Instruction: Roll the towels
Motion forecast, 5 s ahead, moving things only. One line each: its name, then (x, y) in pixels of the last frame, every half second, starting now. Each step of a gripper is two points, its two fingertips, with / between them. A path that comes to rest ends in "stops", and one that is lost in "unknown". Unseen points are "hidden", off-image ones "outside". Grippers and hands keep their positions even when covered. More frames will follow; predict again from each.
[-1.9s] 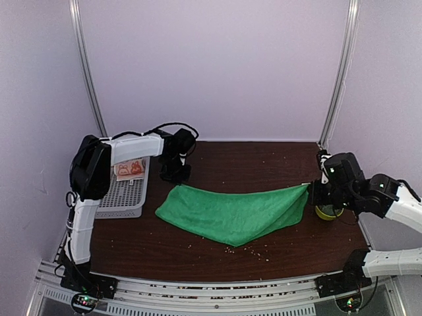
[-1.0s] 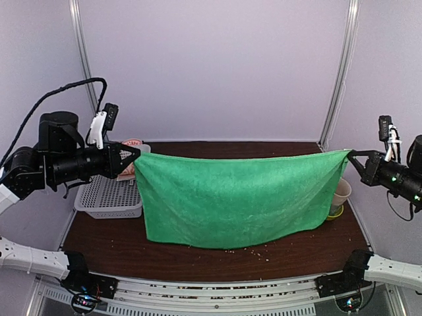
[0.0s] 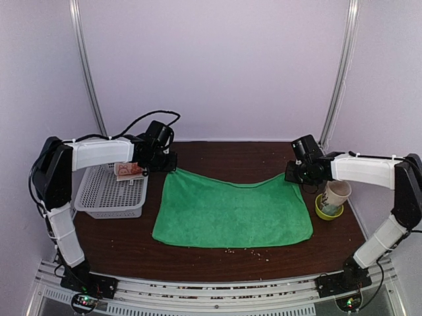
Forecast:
green towel: (232, 212) (232, 202) (229, 201) (229, 205) (230, 206) (231, 201) (232, 192) (232, 193) (231, 205) (229, 201) (229, 199)
left gripper: (173, 169)/(175, 169) (172, 160)/(174, 160) (168, 167)/(171, 167) (169, 179)/(172, 179) (169, 177)/(170, 179) (166, 166)/(166, 168) (151, 157)/(151, 159) (145, 158)/(145, 160) (159, 164)/(159, 166) (163, 160)/(163, 162) (162, 162)/(162, 164)
right gripper: (286, 175)/(286, 178) (282, 162)/(282, 165) (284, 168)/(284, 171) (291, 176)/(291, 180) (298, 178)/(298, 181) (306, 171)/(305, 174) (320, 161)/(319, 164) (323, 163)/(323, 165) (306, 174)/(306, 177) (297, 168)/(296, 172) (294, 168)/(294, 171)

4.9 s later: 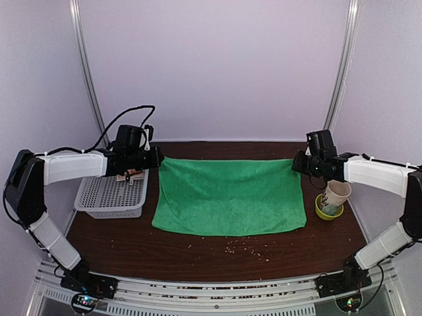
green towel: (229, 197) (229, 204) (229, 210) (229, 214) (229, 216) (229, 216) (229, 217) (228, 217) (227, 217) (227, 216) (227, 213)
left gripper: (164, 157)/(164, 159) (158, 176)/(158, 179) (162, 179)/(162, 182) (163, 190)/(163, 193) (165, 196)/(165, 199) (165, 202)/(164, 204) (156, 208)/(156, 210) (152, 209)/(152, 212) (159, 212)/(159, 215) (161, 197)/(161, 200) (163, 182)/(163, 185)
right gripper: (293, 164)/(292, 167) (299, 180)/(299, 183) (305, 192)/(304, 195) (306, 202)/(306, 205) (308, 207)/(307, 211) (308, 209)/(307, 212) (307, 209)/(306, 212) (305, 209)/(305, 212) (306, 208)/(306, 212) (306, 204)/(306, 207) (306, 197)/(305, 200)

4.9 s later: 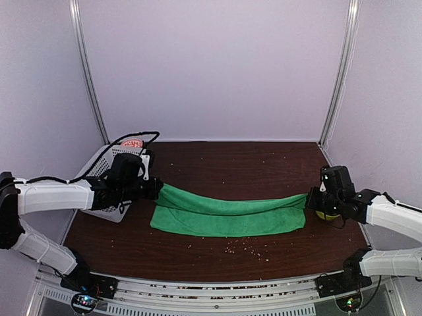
green towel: (227, 215) (228, 203) (229, 198) (229, 200) (229, 204) (229, 206) (229, 209) (229, 213) stops
left gripper: (163, 184)/(162, 186) (166, 169)/(165, 171) (167, 158)/(167, 160) (169, 160)/(169, 163) (167, 170)/(167, 172) (163, 174)/(163, 177) (165, 180)/(165, 183) (164, 187)/(164, 190) (162, 193)/(162, 196) (160, 200)/(159, 203) (159, 207)/(158, 210)
right gripper: (307, 199)/(306, 203) (301, 177)/(301, 180) (296, 167)/(296, 171) (296, 171)/(295, 174) (300, 177)/(299, 181) (303, 184)/(302, 187) (304, 192)/(304, 195) (304, 198)/(303, 202) (305, 205)/(304, 208) (304, 209)/(303, 213) (303, 213)/(302, 216)

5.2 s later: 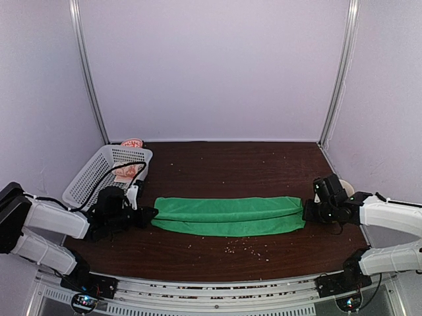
green towel: (229, 215) (229, 215) (229, 215) (229, 215) (229, 215) (229, 215) (228, 216) (228, 216) (226, 216) (218, 215) (212, 215)
left gripper: (158, 210)/(158, 213) (161, 213)/(160, 217) (165, 196)/(164, 201) (171, 193)/(166, 199) (173, 208)/(164, 215) (169, 215)/(160, 221) (166, 211)/(155, 219) (175, 205)/(165, 212) (177, 207)/(171, 211) (167, 212)/(163, 214) (183, 205)/(177, 209)
right gripper: (303, 214)/(302, 217) (301, 211)/(303, 218) (292, 202)/(297, 210) (285, 203)/(289, 209) (280, 216)/(285, 222) (276, 211)/(281, 216) (278, 208)/(283, 215) (286, 210)/(289, 217) (290, 209)/(292, 216) stops

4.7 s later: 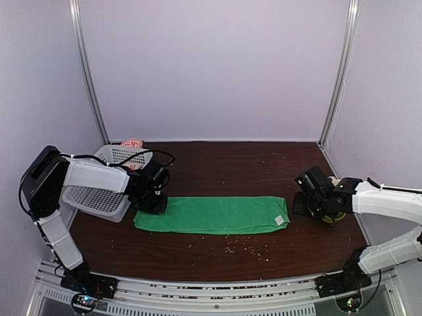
left gripper: (163, 211)/(158, 213) (202, 199)/(194, 204) (202, 205)/(194, 210) (201, 211)/(194, 215) (200, 217)/(194, 220) (200, 218)/(194, 221) (200, 218)/(194, 222) (200, 218)/(194, 222) (204, 214)/(197, 218) (215, 205)/(208, 209) (210, 211)/(203, 214)
right gripper: (293, 208)/(293, 214) (286, 209)/(288, 215) (282, 205)/(284, 210) (278, 201)/(281, 205) (275, 197)/(278, 200) (276, 194)/(279, 197) (277, 190)/(280, 193) (281, 193)/(286, 197) (279, 203)/(284, 209) (280, 208)/(285, 212) (282, 216)/(286, 221)

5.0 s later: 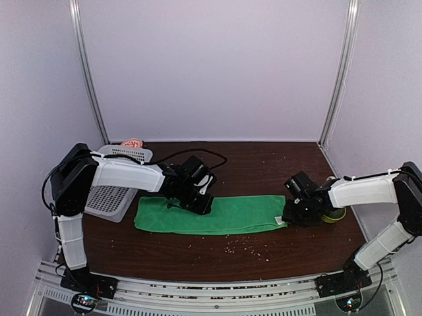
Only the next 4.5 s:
green towel: (212, 215) (212, 215) (215, 216) (229, 217) (234, 217) (242, 218) (247, 219) (245, 219) (240, 220) (235, 220)
left gripper: (210, 211)/(202, 215) (204, 219)/(198, 222) (209, 219)/(203, 222) (227, 218)/(220, 221) (223, 215)/(216, 217) (213, 217)/(207, 220) (208, 217)/(202, 220) (214, 213)/(207, 216) (190, 197)/(182, 202) (175, 199)/(168, 204)
right gripper: (282, 217)/(286, 222) (280, 213)/(283, 219) (283, 216)/(286, 218) (300, 211)/(303, 214) (305, 206)/(308, 209) (309, 199)/(311, 202) (307, 193)/(310, 195) (295, 186)/(298, 188) (273, 184)/(276, 186) (251, 190)/(255, 191)

